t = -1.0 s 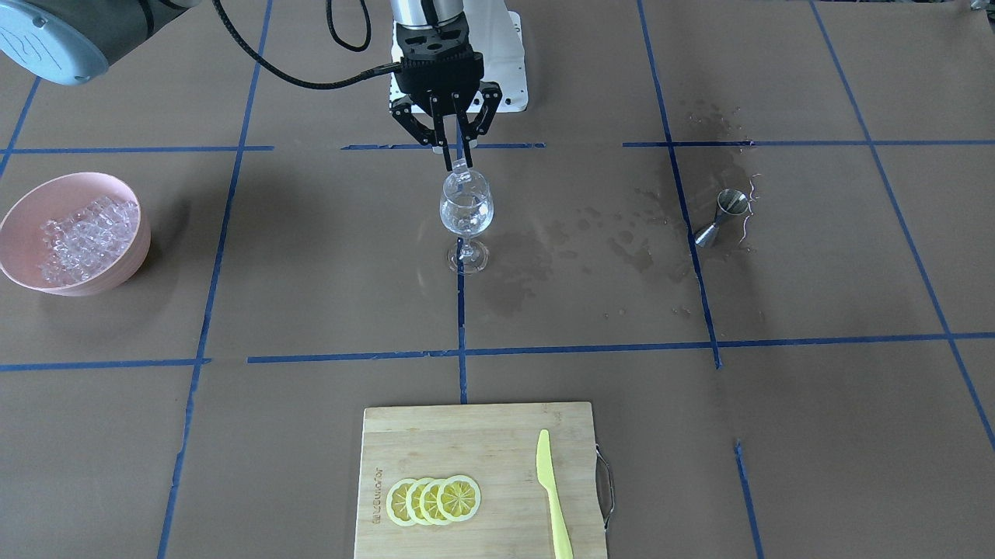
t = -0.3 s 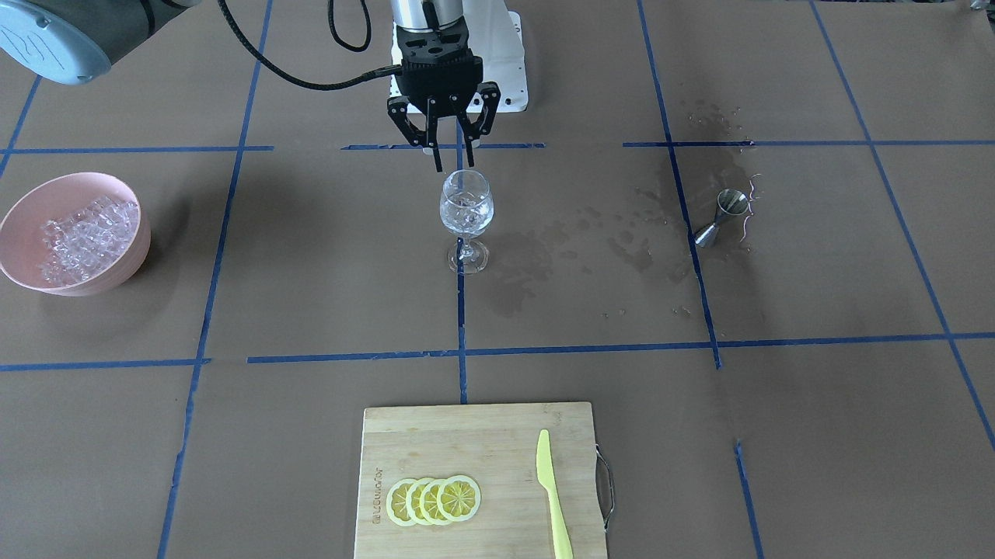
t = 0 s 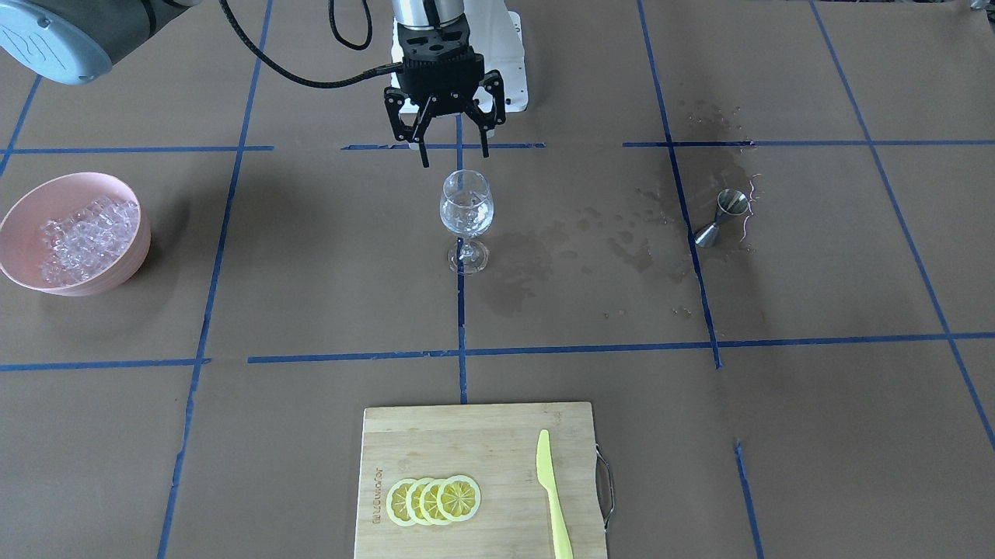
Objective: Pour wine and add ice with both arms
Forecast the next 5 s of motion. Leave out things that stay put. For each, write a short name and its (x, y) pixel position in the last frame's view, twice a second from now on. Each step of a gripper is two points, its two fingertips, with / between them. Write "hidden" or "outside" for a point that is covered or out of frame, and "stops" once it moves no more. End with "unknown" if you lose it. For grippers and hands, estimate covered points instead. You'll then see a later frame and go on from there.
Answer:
robot's right gripper: (482, 152)/(431, 161) (462, 144)/(395, 154) (347, 184)/(271, 199) (129, 219)/(40, 246) outside outside outside outside outside outside outside

